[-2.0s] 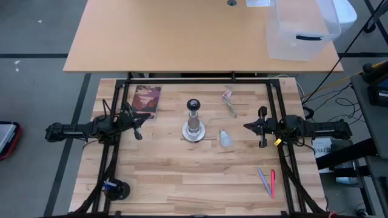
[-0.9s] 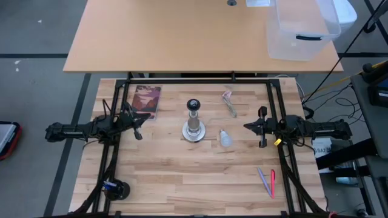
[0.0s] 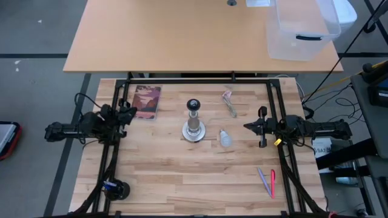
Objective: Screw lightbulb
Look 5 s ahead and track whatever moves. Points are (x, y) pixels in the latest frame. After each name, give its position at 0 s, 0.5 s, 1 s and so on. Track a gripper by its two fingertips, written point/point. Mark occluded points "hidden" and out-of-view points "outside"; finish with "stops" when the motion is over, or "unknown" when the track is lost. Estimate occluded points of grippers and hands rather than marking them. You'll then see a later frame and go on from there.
robot's left gripper: (139, 109)/(139, 110) (162, 103)/(162, 105) (190, 114)/(190, 117) (190, 112)/(194, 124) (199, 108)/(203, 118) (201, 111)/(204, 117) (201, 111)/(204, 117) (200, 109)/(203, 115) (200, 108)/(203, 114) (200, 108)/(203, 113) (199, 105)/(202, 110)
robot's right gripper: (243, 126)/(243, 126) (243, 126)/(243, 126) (243, 126)/(243, 126) (243, 126)/(243, 126) (243, 126)/(243, 126) (243, 126)/(243, 126) (245, 119)/(245, 119) (237, 117)/(237, 117) (229, 128)/(230, 126) (224, 140)/(229, 131) (223, 148)/(229, 142)

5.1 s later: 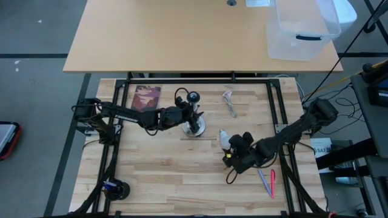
silver table lamp: (193, 116) (193, 116) (193, 116) (193, 116) (193, 116) (193, 116) (194, 116) (194, 117) (193, 116) (189, 114) (185, 112)
white lightbulb: (225, 138) (225, 138) (225, 138) (225, 138) (225, 138) (225, 138) (228, 128) (232, 118) (234, 110) (232, 115) (230, 119)
bundled power cord with pink tag: (229, 104) (229, 104) (229, 104) (229, 104) (229, 104) (229, 104) (229, 104) (229, 104) (228, 103) (223, 101) (219, 100)
robot's left gripper: (199, 105)/(202, 110) (199, 105)/(202, 110) (199, 105)/(202, 111) (199, 105)/(202, 111) (199, 105)/(202, 111) (199, 105)/(202, 111) (200, 107)/(203, 113) (200, 108)/(203, 114) (202, 107)/(205, 115) (205, 113)/(206, 119) (199, 110)/(200, 115)
robot's right gripper: (223, 148)/(229, 142) (223, 144)/(230, 137) (222, 143)/(231, 136) (221, 145)/(230, 137) (220, 144)/(229, 137) (221, 145)/(228, 138) (226, 142)/(232, 134) (232, 129)/(235, 120) (231, 119)/(234, 108) (224, 123)/(226, 112) (228, 128)/(228, 117)

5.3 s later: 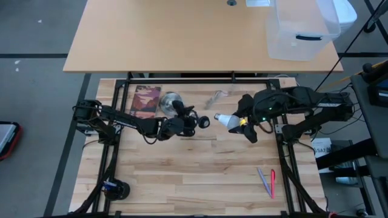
silver table lamp: (182, 110) (176, 107) (174, 105) (173, 104) (172, 103) (171, 101) (169, 100) (169, 100) (169, 100) (170, 99) (170, 96)
white lightbulb: (229, 121) (222, 126) (219, 127) (217, 126) (216, 126) (214, 126) (214, 125) (213, 125) stops
bundled power cord with pink tag: (216, 99) (203, 94) (197, 92) (195, 91) (192, 90) (190, 90) (186, 89) (185, 89) stops
robot's left gripper: (194, 105)/(195, 109) (187, 99)/(188, 103) (187, 99)/(188, 102) (186, 98)/(187, 102) (185, 97)/(186, 101) (184, 97)/(185, 100) (184, 96)/(184, 99) (184, 95)/(184, 98) (185, 97)/(185, 100) stops
robot's right gripper: (229, 131)/(229, 120) (222, 137)/(223, 126) (220, 135)/(222, 124) (219, 135)/(220, 124) (217, 133)/(218, 121) (214, 133)/(216, 121) (213, 132)/(216, 120) (211, 131)/(216, 120) (211, 133)/(214, 121) (211, 134)/(214, 122) (205, 131)/(210, 121)

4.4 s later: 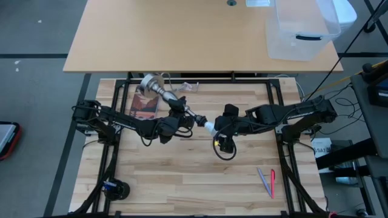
silver table lamp: (170, 99) (170, 96) (171, 95) (173, 96) (176, 98) (179, 106) (182, 110) (183, 110) (185, 112) (188, 115) (191, 117)
bundled power cord with pink tag: (182, 89) (182, 88) (183, 88) (185, 88) (187, 88) (188, 91) stops
robot's left gripper: (187, 98)/(187, 101) (187, 96)/(188, 99) (188, 95)/(188, 98) (191, 96)/(192, 99) (192, 98)/(192, 101) (195, 105)/(196, 109) (196, 108)/(197, 112) (197, 108)/(198, 112) (198, 110)/(199, 114) (202, 115)/(202, 120) (204, 117)/(206, 122)
robot's right gripper: (212, 134)/(214, 122) (207, 132)/(211, 121) (205, 131)/(211, 121) (202, 130)/(208, 121) (204, 133)/(210, 124) (206, 135)/(211, 125) (203, 136)/(209, 123) (201, 134)/(206, 119) (200, 134)/(206, 118) stops

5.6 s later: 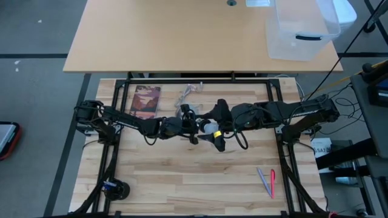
silver table lamp: (194, 119) (195, 120) (197, 122) (200, 125) (202, 130) (202, 131) (204, 132) stops
white lightbulb: (211, 128) (212, 127) (213, 125) (211, 123) (205, 118) (204, 115) (206, 113) (209, 111) stops
bundled power cord with pink tag: (187, 94) (187, 94) (188, 95) (192, 96) (200, 99) (202, 102) (205, 105) (209, 107) stops
robot's left gripper: (206, 118)/(207, 124) (206, 119)/(207, 124) (208, 121)/(208, 126) (210, 125)/(211, 131) (212, 129)/(211, 135) (211, 128)/(211, 133) (215, 130)/(214, 136) (216, 128)/(216, 133) (215, 128)/(215, 133) (216, 128)/(215, 133) (215, 121)/(216, 133)
robot's right gripper: (196, 133)/(200, 116) (199, 130)/(203, 111) (199, 128)/(203, 109) (196, 127)/(199, 106) (192, 127)/(195, 107) (192, 128)/(195, 107) (193, 126)/(197, 105) (200, 123)/(205, 103) (220, 121)/(228, 102) (227, 127)/(236, 110) (221, 136)/(228, 117)

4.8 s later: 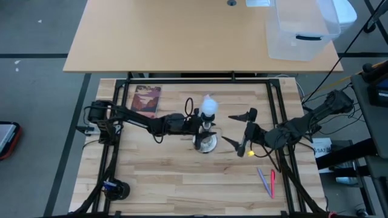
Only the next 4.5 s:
robot's left gripper: (215, 123)/(215, 132) (215, 121)/(216, 134) (209, 115)/(210, 129) (195, 111)/(197, 126) (192, 114)/(192, 115) (192, 117)/(192, 117) (197, 115)/(197, 115) (200, 113)/(200, 113) (200, 111)/(200, 111) (200, 108)/(200, 108)
robot's right gripper: (222, 135)/(229, 117) (221, 136)/(228, 117) (221, 136)/(227, 116) (222, 133)/(227, 116) (225, 113)/(225, 113) (224, 104)/(224, 104) (221, 99)/(221, 99) (218, 101)/(218, 101) (216, 104)/(216, 104) (216, 106)/(216, 106)

